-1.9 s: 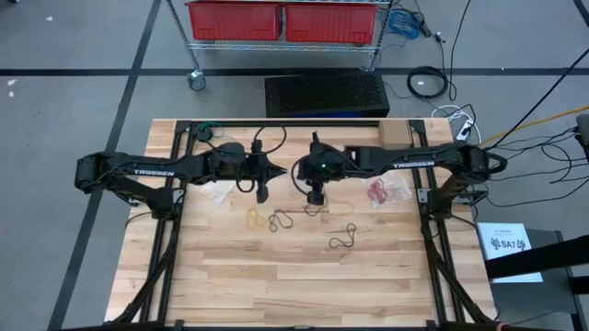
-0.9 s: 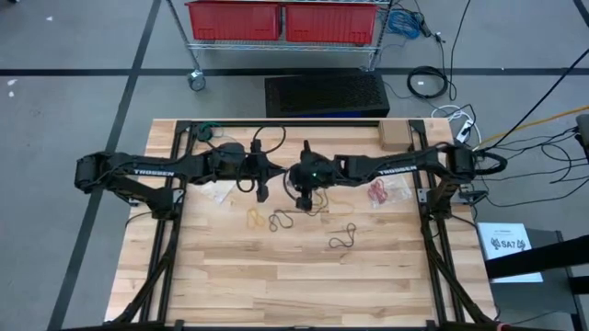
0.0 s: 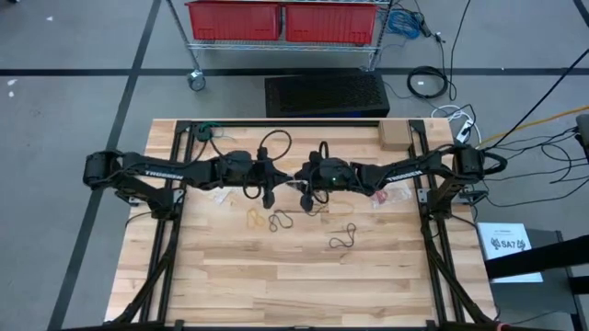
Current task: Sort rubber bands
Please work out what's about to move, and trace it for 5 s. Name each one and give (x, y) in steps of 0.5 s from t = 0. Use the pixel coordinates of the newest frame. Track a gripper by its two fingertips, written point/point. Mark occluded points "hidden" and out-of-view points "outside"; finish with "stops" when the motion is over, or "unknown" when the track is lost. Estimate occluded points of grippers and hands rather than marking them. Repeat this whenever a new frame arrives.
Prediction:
robot's left gripper: (292, 178)/(292, 178) (294, 177)/(294, 177) (296, 176)/(296, 176) (298, 174)/(298, 174) (301, 174)/(301, 174) (300, 176)/(300, 176) (298, 175)/(298, 175) (297, 178)/(297, 178) (295, 178)/(295, 178) (293, 182)/(293, 182) (294, 194)/(294, 194)
robot's right gripper: (287, 181)/(288, 178) (288, 190)/(291, 179) (300, 187)/(301, 176) (294, 177)/(294, 177) (290, 179)/(290, 179) (289, 186)/(292, 174) (296, 184)/(300, 170) (304, 181)/(306, 166) (320, 177)/(323, 162) (336, 225)/(343, 212) (340, 248)/(352, 238)

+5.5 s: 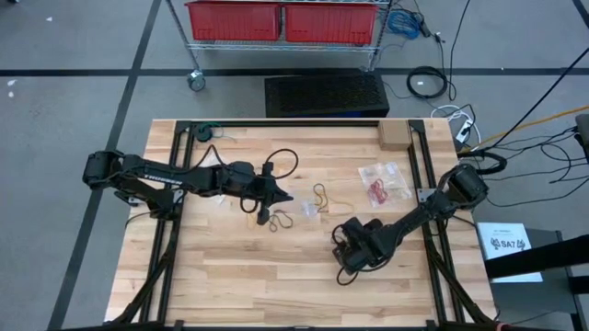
clear plastic zip bag: (301, 206) (302, 204) (306, 200) (308, 199) (309, 197) (309, 197) (310, 197) (310, 198) (311, 199) (311, 197) (309, 191)
black rubber band: hidden hidden (334, 227) (315, 196) (303, 182) (302, 185) (305, 187) (309, 189) (309, 195) (307, 199) (305, 194)
robot's left gripper: (292, 198)/(292, 198) (294, 196)/(294, 196) (297, 191)/(297, 191) (298, 191)/(298, 191) (299, 189)/(299, 189) (299, 188)/(299, 188) (299, 188)/(299, 188) (299, 190)/(299, 190) (300, 190)/(300, 190) (299, 191)/(299, 191) (297, 185)/(297, 185)
robot's right gripper: (345, 241)/(358, 232) (345, 238)/(346, 237) (332, 226)/(332, 226) (318, 189)/(318, 189) (311, 180)/(311, 180) (308, 185)/(308, 185) (308, 189)/(308, 189) (315, 189)/(315, 189) (313, 194)/(313, 194) (303, 201)/(306, 193) (326, 188)/(329, 177)

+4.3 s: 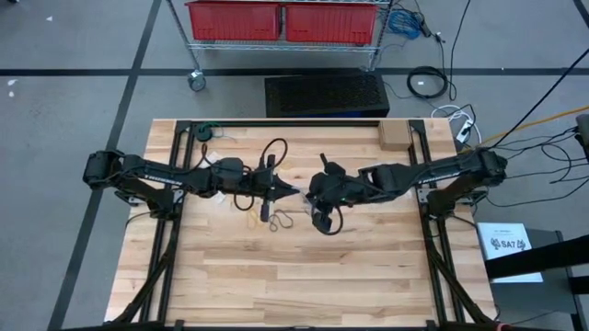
clear plastic zip bag: (311, 200) (310, 194) (301, 182) (291, 176) (288, 174) (287, 174) (287, 174) (287, 174) (287, 174) (288, 175) (290, 181)
black rubber band: (308, 200) (306, 196) (297, 185) (288, 178) (284, 177) (283, 177) (283, 177) (283, 177) (283, 177) (284, 180) (285, 187)
black rubber band: (317, 200) (317, 200) (317, 200) (317, 200) (317, 200) (317, 200) (317, 200) (312, 190) (310, 186) (312, 194) (305, 177)
yellow rubber band: (340, 208) (340, 208) (340, 208) (340, 208) (340, 208) (340, 208) (340, 208) (327, 199) (321, 197) stops
robot's left gripper: (300, 191)/(300, 191) (298, 191)/(298, 191) (290, 173)/(290, 173) (276, 165)/(276, 165) (275, 165)/(275, 165) (274, 165)/(274, 165) (274, 165)/(274, 165) (274, 165)/(274, 165) (274, 166)/(274, 166) (275, 167)/(275, 167) (276, 174)/(276, 174)
robot's right gripper: (305, 200)/(306, 197) (313, 196)/(316, 184) (336, 196)/(339, 186) (327, 206)/(331, 197) (322, 194)/(327, 187) (320, 188)/(324, 183) (322, 185)/(322, 185) (310, 177)/(310, 177) (308, 176)/(308, 176) (316, 183)/(316, 183) (309, 164)/(309, 164)

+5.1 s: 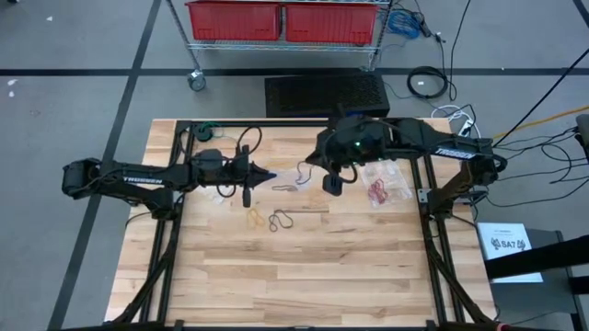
clear plastic zip bag: (290, 182) (292, 183) (294, 185) (294, 184) (294, 183) (293, 183) (292, 182) (291, 180) (288, 175) (277, 171) (264, 171)
black rubber band: (285, 188) (289, 190) (292, 191) (293, 189) (293, 188) (292, 188) (291, 188) (288, 185) (285, 180) (274, 177) (263, 177)
black rubber band: (304, 173) (302, 171) (300, 170) (291, 170) (292, 172) hidden hidden hidden (290, 169) (278, 167) (266, 169)
robot's left gripper: (276, 175)/(276, 175) (277, 180)/(277, 180) (280, 178)/(280, 178) (281, 177)/(281, 177) (281, 176)/(281, 176) (281, 175)/(281, 175) (281, 176)/(281, 176) (281, 176)/(281, 176) (279, 169)/(279, 169) (264, 164)/(264, 164) (250, 166)/(250, 166)
robot's right gripper: (307, 162)/(307, 162) (303, 156)/(303, 156) (298, 156)/(298, 156) (288, 159)/(288, 159) (291, 165)/(291, 165) (295, 168)/(295, 168) (292, 174)/(292, 174) (287, 183)/(287, 179) (314, 169)/(315, 159) (306, 203)/(307, 199) (280, 218)/(281, 211)

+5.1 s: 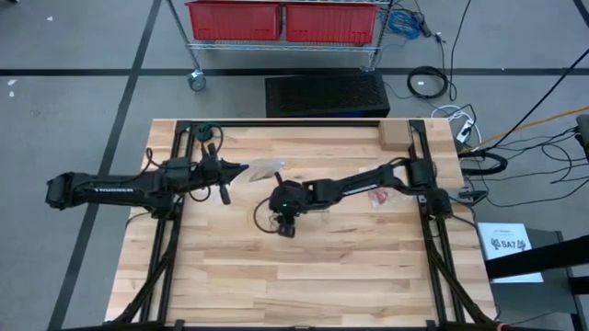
clear plastic zip bag: (262, 171) (255, 171) (260, 172) (264, 172) (268, 173) (268, 173) (268, 173) (270, 175) (273, 178) stops
black rubber band: (260, 177) (254, 176) (258, 177) (263, 179) (266, 180) (266, 179) (265, 178) (268, 180) (272, 185) stops
black rubber band: (264, 169) (259, 170) (264, 169) (269, 167) (273, 167) (272, 169) (272, 170) (273, 175) (276, 181) stops
black rubber band: (281, 221) (281, 221) (272, 200) (264, 179) (257, 163) (260, 167) (262, 171) (266, 176) (271, 182) stops
robot's left gripper: (248, 166)/(248, 166) (243, 167)/(243, 167) (241, 164)/(241, 164) (244, 164)/(244, 164) (253, 166)/(253, 166) (253, 165)/(253, 165) (252, 165)/(252, 165) (256, 171)/(256, 171) stops
robot's right gripper: (275, 218)/(276, 209) (276, 218)/(277, 209) (282, 217)/(282, 217) (273, 188)/(273, 188) (262, 148)/(262, 148) (261, 156)/(261, 156) (270, 167)/(270, 167) (264, 169)/(263, 167) (277, 179)/(276, 168) (298, 160)/(298, 147) (322, 178)/(322, 176)

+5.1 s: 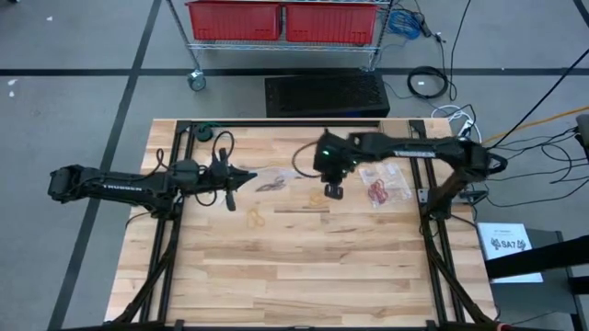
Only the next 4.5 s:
clear plastic zip bag: (272, 180) (272, 184) (270, 196) (274, 199) (275, 205) (274, 207) (272, 206) stops
black rubber band: (271, 186) (271, 188) (271, 194) (273, 196) (275, 198) (274, 199) (272, 198) (269, 198) stops
robot's left gripper: (257, 174)/(257, 174) (258, 179)/(258, 179) (265, 202)/(265, 204) (270, 203)/(270, 213) (271, 195)/(272, 205) (269, 190)/(271, 199) (267, 188)/(270, 197) (268, 182)/(271, 191) stops
robot's right gripper: (322, 181)/(322, 181) (314, 183)/(314, 182) (313, 183)/(314, 182) (312, 194)/(313, 190) (307, 211)/(310, 203) (296, 214)/(301, 211) (297, 206)/(302, 203) (298, 194)/(298, 194) (296, 193)/(297, 193) (292, 196)/(297, 194)

